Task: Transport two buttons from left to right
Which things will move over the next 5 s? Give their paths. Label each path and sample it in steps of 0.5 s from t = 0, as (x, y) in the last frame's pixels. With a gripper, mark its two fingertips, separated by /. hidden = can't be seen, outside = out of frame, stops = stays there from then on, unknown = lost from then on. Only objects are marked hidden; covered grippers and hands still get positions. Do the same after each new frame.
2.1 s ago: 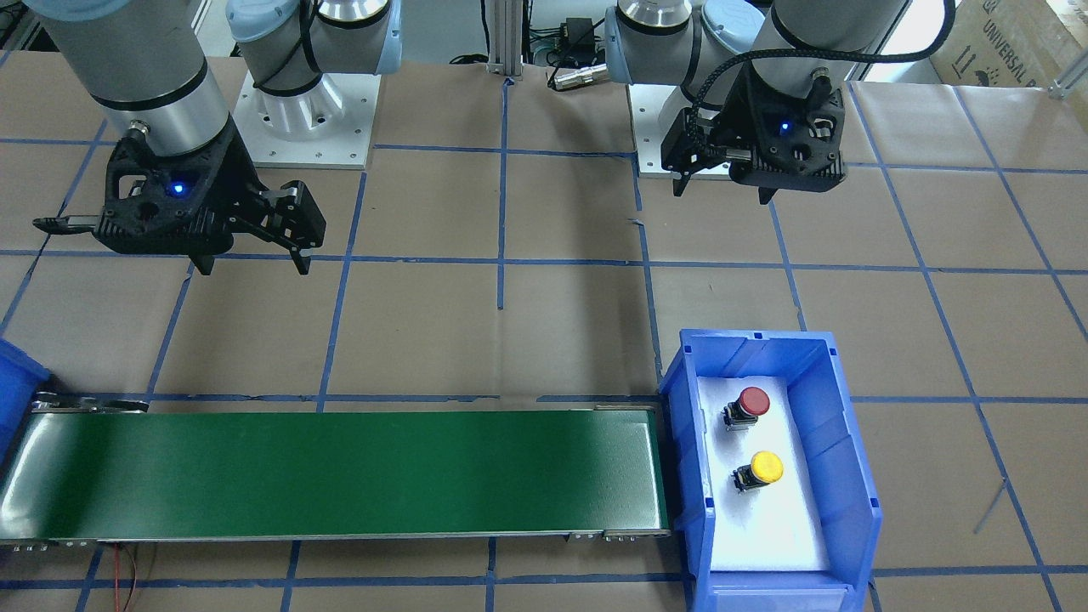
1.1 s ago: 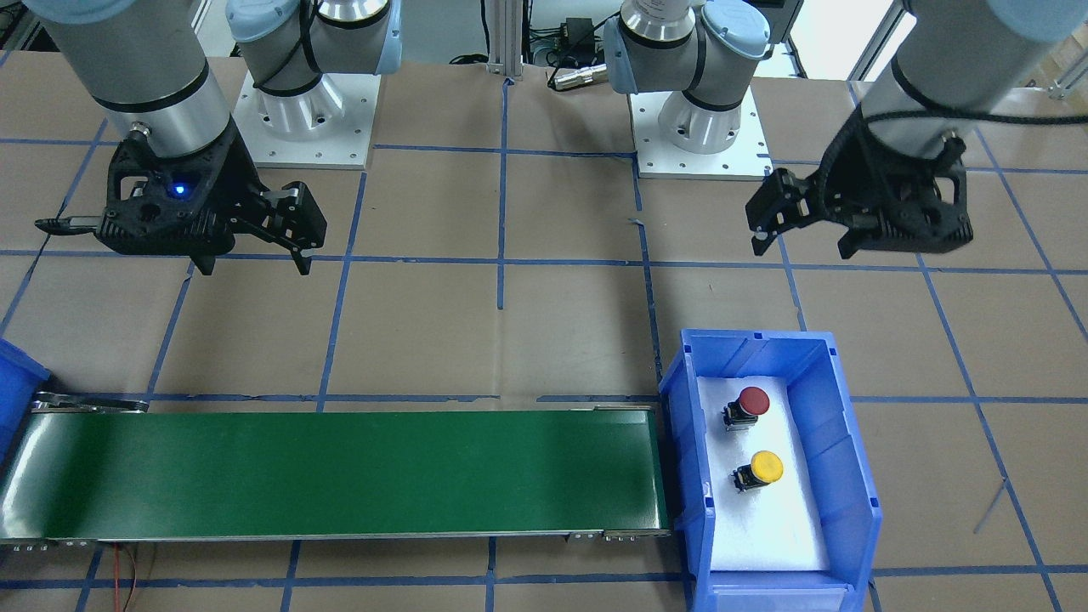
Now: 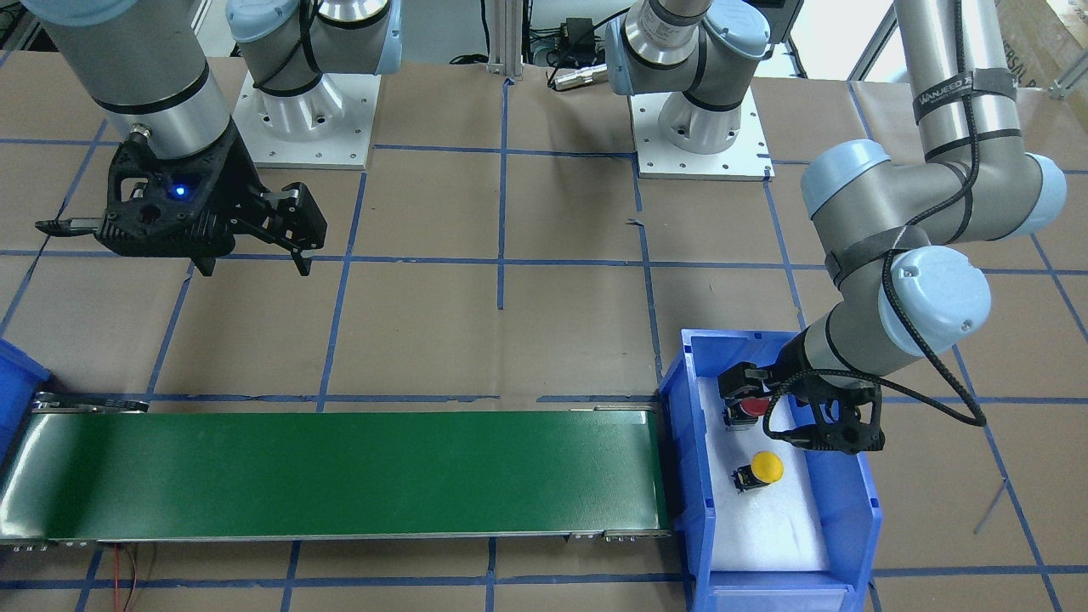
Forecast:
red push button: (746, 406) (746, 406) (749, 407) (757, 409) (773, 373) (776, 332) (724, 387) (682, 431) (654, 459) (624, 481) (606, 491)
robot's left gripper: (794, 398)/(729, 397) (782, 394)/(720, 394) (778, 397)/(720, 396) (761, 400)/(733, 400) (793, 376)/(762, 376) (791, 287)/(756, 288) (729, 361)/(694, 361) (695, 430)/(660, 430) (633, 460)/(599, 460) (622, 484)/(588, 484) (622, 481)/(590, 480)

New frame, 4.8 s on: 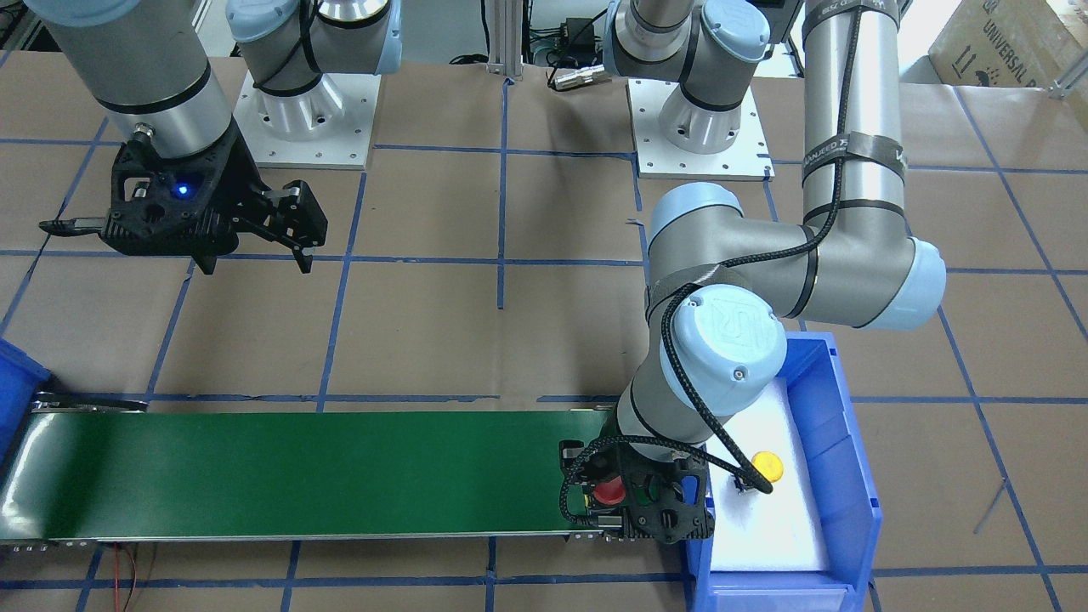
red push button: (605, 495) (607, 484) (605, 474) (601, 467) (592, 466) (581, 466) (570, 466) (559, 466) (550, 466) (540, 466) (530, 466)
yellow push button: (760, 471) (760, 471) (760, 471) (760, 471) hidden hidden (760, 471) (760, 471) (764, 473) (761, 473) (724, 459)
robot's left gripper: (622, 485)/(589, 485) (625, 464)/(592, 464) (630, 454)/(590, 454) (656, 444)/(580, 444) (723, 434)/(644, 436) (796, 456)/(721, 459) (806, 470)/(735, 471) (801, 472)/(733, 471) (800, 472)/(736, 471) (788, 476)/(758, 476) (814, 429)/(779, 430)

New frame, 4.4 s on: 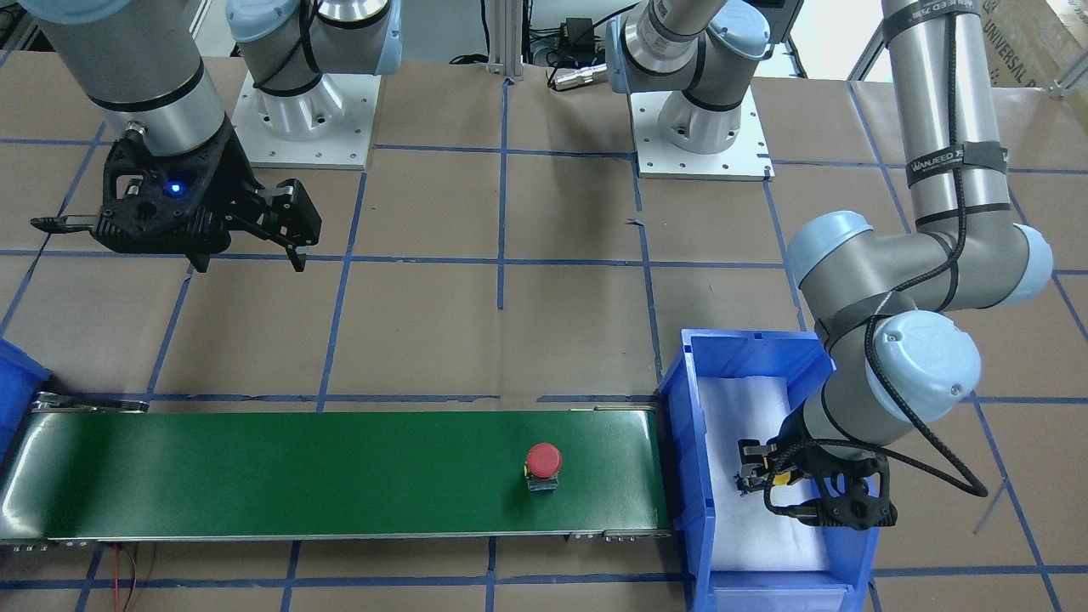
red push button: (542, 466) (532, 466) (521, 467) (510, 467) (500, 468) (490, 468) (479, 468) (467, 468) (455, 468) (444, 468) (433, 468)
yellow push button: (768, 476) (731, 462) (693, 448) (656, 434) (643, 450) (630, 467) (624, 476) (624, 476) (624, 476) (619, 474) (613, 472)
robot's left gripper: (785, 475)/(754, 475) (813, 443)/(780, 444) (756, 401)/(719, 405) (675, 424)/(640, 428) (640, 441)/(607, 445) (639, 463)/(606, 467) (649, 470)/(615, 474) (649, 470)/(616, 474) (648, 469)/(615, 473) (668, 463)/(594, 473) (683, 442)/(602, 452)

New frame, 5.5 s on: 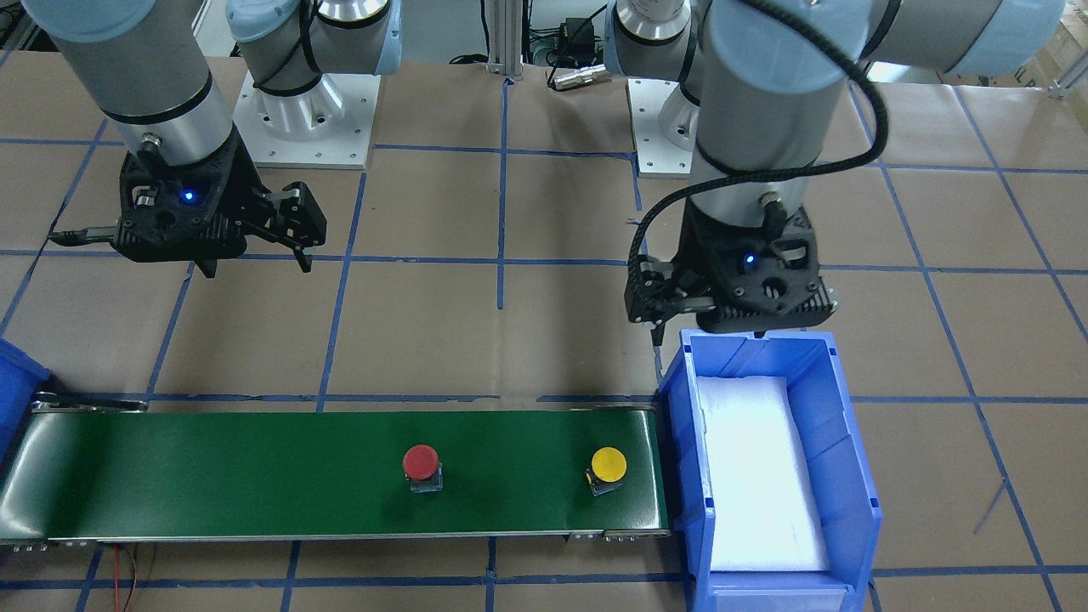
red push button: (422, 468) (411, 469) (399, 468) (387, 468) (376, 468) (363, 468) (354, 468) (343, 468) (332, 469) (321, 469) (309, 469)
yellow push button: (607, 469) (598, 469) (584, 469) (573, 469) (561, 469) (549, 469) (540, 469) (529, 469) (517, 470) (506, 471) (494, 471)
robot's left gripper: (754, 329)/(663, 336) (821, 252)/(736, 252) (829, 228)/(744, 228) stops
robot's right gripper: (305, 264)/(219, 269) (305, 264)/(218, 269) (305, 264)/(219, 269) (305, 265)/(219, 269) (284, 278)/(198, 280) (256, 334)/(173, 335) (202, 431)/(118, 432) (169, 459)/(83, 463) (183, 433)/(97, 459) (186, 401)/(113, 458) (179, 397)/(131, 468)

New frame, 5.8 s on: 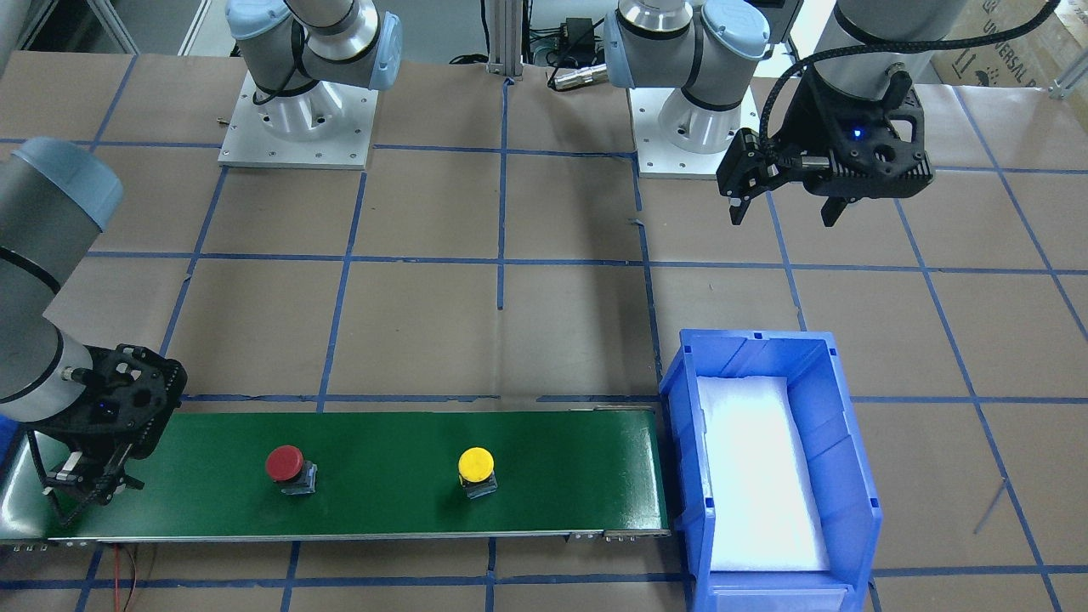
red push button: (291, 469) (278, 469) (266, 469) (253, 469) (240, 469) (228, 470) (216, 470) (204, 471) (192, 471) (181, 471) (170, 471)
yellow push button: (476, 471) (467, 471) (453, 471) (441, 471) (428, 471) (417, 471) (406, 472) (394, 473) (379, 473) (367, 472) (355, 471)
robot's right gripper: (175, 405)/(139, 479) (174, 405)/(138, 480) (174, 405)/(138, 479) (174, 405)/(138, 480) (173, 405)/(137, 480) (173, 406)/(146, 480) (168, 409)/(155, 480) (168, 434)/(154, 507) (177, 436)/(161, 509) (180, 435)/(165, 508) (184, 436)/(170, 504)

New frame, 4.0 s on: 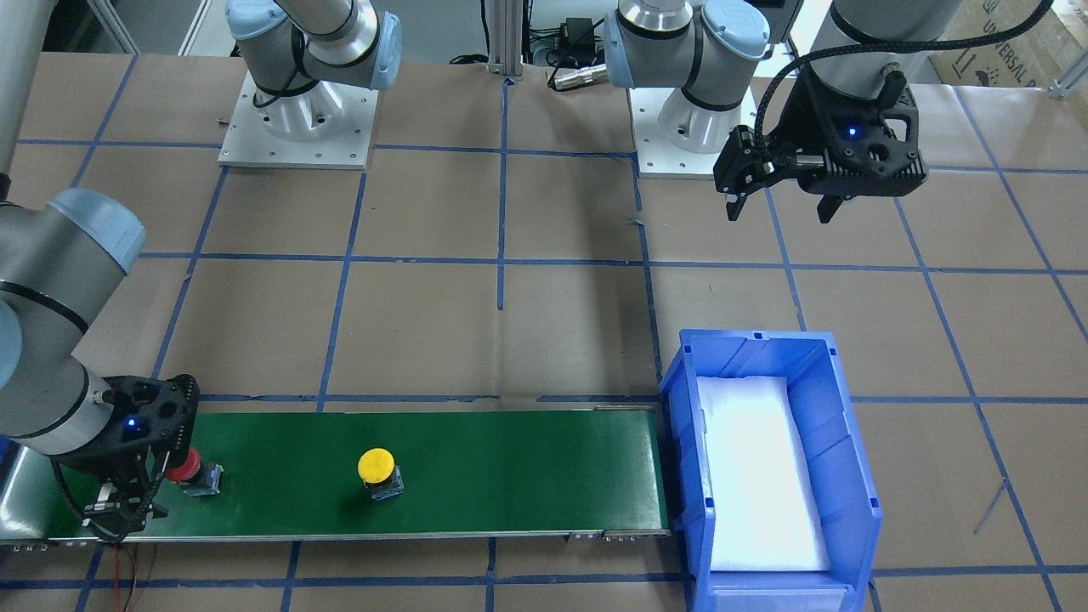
red push button: (192, 471) (181, 471) (170, 471) (158, 471) (127, 471) hidden hidden hidden hidden hidden hidden
yellow push button: (379, 473) (367, 472) (356, 471) (344, 471) (334, 474) (317, 473) (305, 473) (294, 473) (279, 473) (267, 473) (255, 474)
robot's right gripper: (177, 436)/(161, 509) (180, 435)/(164, 508) (184, 436)/(170, 504) (172, 449)/(161, 495) (122, 464)/(113, 493) outside outside outside outside outside outside

